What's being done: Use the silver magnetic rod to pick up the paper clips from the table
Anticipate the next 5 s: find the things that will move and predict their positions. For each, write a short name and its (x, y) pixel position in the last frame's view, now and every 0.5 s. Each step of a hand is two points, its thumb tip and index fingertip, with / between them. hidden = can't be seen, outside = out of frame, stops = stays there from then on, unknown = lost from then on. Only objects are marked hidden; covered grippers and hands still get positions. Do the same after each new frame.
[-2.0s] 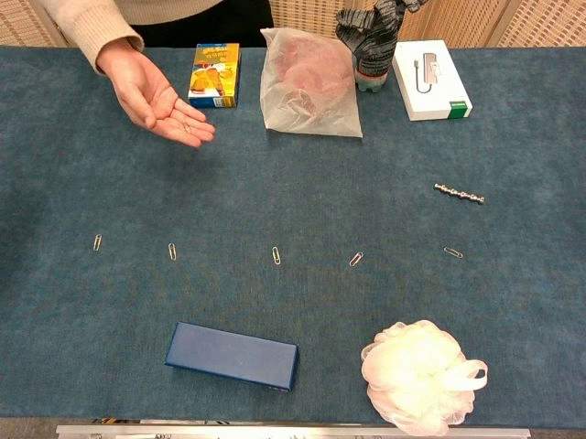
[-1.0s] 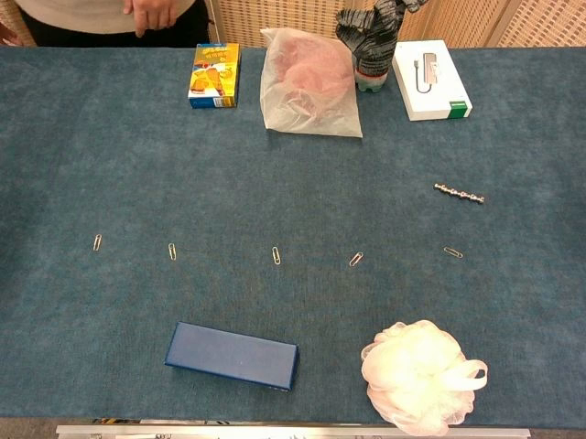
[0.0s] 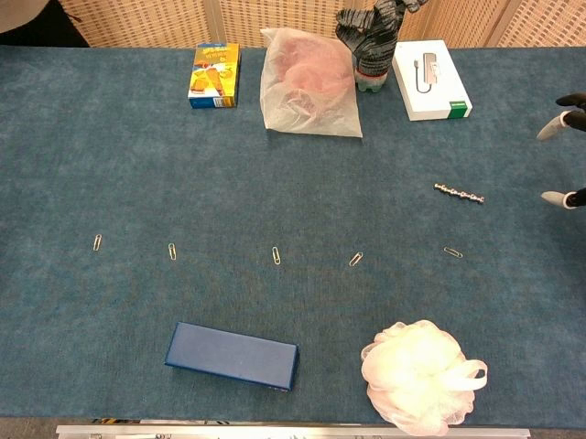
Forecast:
right robot hand: (543, 195)/(538, 138) (532, 200)/(535, 162) (514, 192)/(517, 164) (504, 193)/(506, 164) (495, 194)/(492, 148) (493, 199)/(488, 129) (485, 202)/(481, 128) (470, 200)/(461, 127) (469, 204)/(461, 131) (477, 195)/(472, 123) (483, 185)/(483, 110)

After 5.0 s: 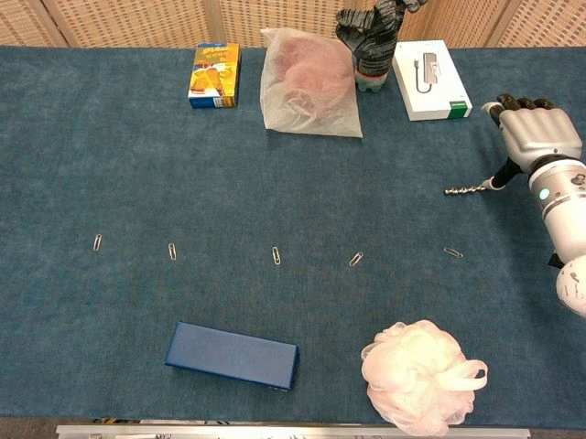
right robot hand: (483, 185)/(483, 110) (458, 190)/(457, 150) (454, 192)/(451, 172) (458, 193)/(455, 178) (459, 195)/(455, 181) (455, 196)/(451, 183) (451, 197)/(448, 186) (453, 197)/(451, 188) (454, 196)/(452, 188) (457, 199)/(455, 190) (463, 206)/(463, 195)

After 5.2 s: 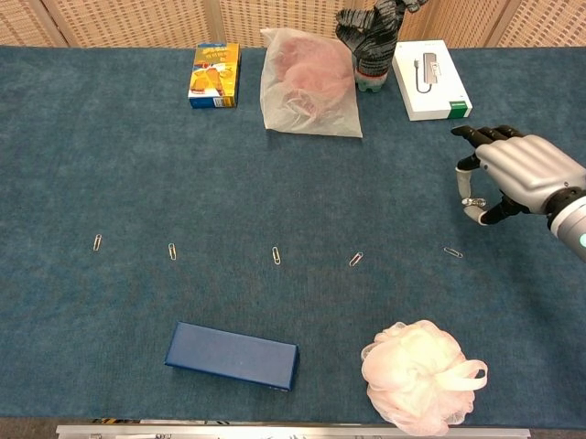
silver magnetic rod: (475, 202) (454, 224) (444, 244) (446, 249) (411, 237) (366, 243) (349, 233) (334, 207) (304, 150) (262, 130) (232, 166)
metal paper clip: (453, 252) (453, 252) (457, 251) (457, 246) (421, 234) (376, 239) (359, 229) (346, 204) (318, 150) (276, 134) (251, 177)
metal paper clip: (356, 259) (356, 259) (356, 259) (356, 259) (356, 259) (356, 259) (352, 243) (342, 215) (313, 162) (273, 143) (249, 181)
right robot hand: (466, 209)/(466, 198) (447, 231)/(446, 219) (438, 252)/(438, 240) (441, 256)/(440, 244) (407, 244)/(406, 232) (363, 250)/(362, 238) (346, 239)/(345, 227) (331, 212)/(330, 200) (300, 155)/(299, 143) (257, 134)/(255, 122) (229, 145)/(205, 89)

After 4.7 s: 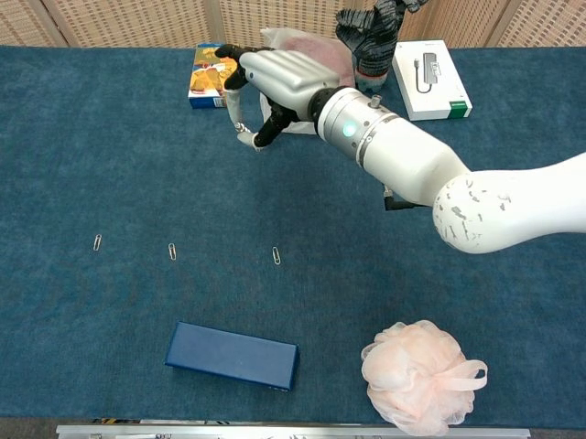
silver magnetic rod: (244, 132) (224, 188) (211, 204) stops
metal paper clip: (258, 136) (245, 205) (217, 222) stops
metal paper clip: (255, 145) (245, 206) (219, 226) stops
left robot hand: outside outside outside (1, 216)/(7, 177) (86, 192)/(103, 184) (131, 193)/(150, 184) (156, 198)/(170, 182) (186, 199)/(201, 186) (198, 200)/(212, 187) (198, 204)/(213, 190) (199, 206)/(213, 192)
right robot hand: (239, 135)/(237, 123) (223, 151)/(183, 66) (277, 136)/(242, 43) (407, 101)/(403, 0) (488, 102)/(499, 0) (524, 92)/(540, 0) (535, 86)/(549, 0) (560, 82)/(575, 0) (564, 86)/(579, 0) (557, 91)/(572, 0) (552, 95)/(566, 0)

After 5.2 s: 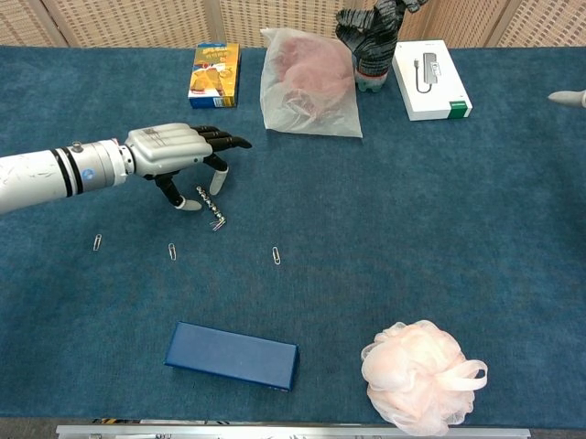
silver magnetic rod: (211, 204) (211, 204) (211, 204) (211, 204) (211, 204) (211, 204) (211, 204) (212, 203) (204, 198) (182, 199) (155, 217)
metal paper clip: (217, 222) (217, 222) (217, 222) (218, 222) (218, 222) (218, 222) (218, 222) (221, 219) (211, 216) (190, 219) (164, 240)
metal paper clip: (219, 226) (219, 226) (219, 226) (221, 225) (221, 225) (221, 225) (221, 225) (223, 222) (212, 219) (190, 223) (165, 243)
left robot hand: (200, 207)/(213, 193) (201, 208)/(213, 195) (206, 207)/(218, 194) (206, 208)/(214, 197) (206, 209)/(213, 198) (206, 208)/(212, 198) (208, 208)/(212, 198) (209, 206)/(212, 198) (201, 198)/(204, 192) (178, 201)/(182, 194) (151, 219)/(155, 212)
right robot hand: (549, 97)/(564, 0) (548, 100)/(562, 0) (545, 102)/(559, 0) (544, 103)/(559, 0) (544, 105)/(558, 0) (541, 105)/(556, 0) (541, 107)/(556, 0) (539, 110)/(554, 0) (536, 109)/(550, 0) (526, 109)/(540, 0) (516, 110)/(531, 0)

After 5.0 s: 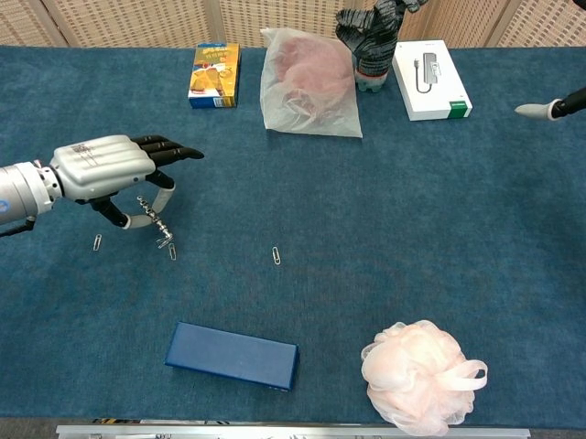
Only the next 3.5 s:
silver magnetic rod: (155, 217) (158, 227) (156, 224) (115, 208) (92, 214) (79, 220) (61, 188) (74, 194)
metal paper clip: (164, 240) (168, 249) (168, 246) (129, 228) (108, 234) (94, 239) (80, 206) (90, 201)
metal paper clip: (165, 243) (169, 252) (168, 248) (129, 231) (108, 236) (95, 241) (82, 209) (92, 204)
metal paper clip: (172, 252) (172, 252) (170, 246) (132, 228) (111, 233) (98, 239) (83, 206) (88, 204)
metal paper clip: (97, 242) (97, 242) (97, 242) (97, 242) (97, 242) (90, 239) (76, 206) (83, 205)
left robot hand: (151, 219)/(155, 212) (155, 229)/(159, 220) (152, 226)/(157, 218) (112, 211)/(115, 202) (90, 216)/(92, 208) (76, 223)/(79, 215) (60, 193)/(60, 185) (26, 180)/(53, 131)
right robot hand: (516, 110)/(531, 0) (518, 113)/(531, 0) (516, 115)/(528, 0) (507, 117)/(517, 0) (505, 118)/(513, 1) (501, 121)/(508, 5) (502, 120)/(509, 3) (523, 113)/(534, 0)

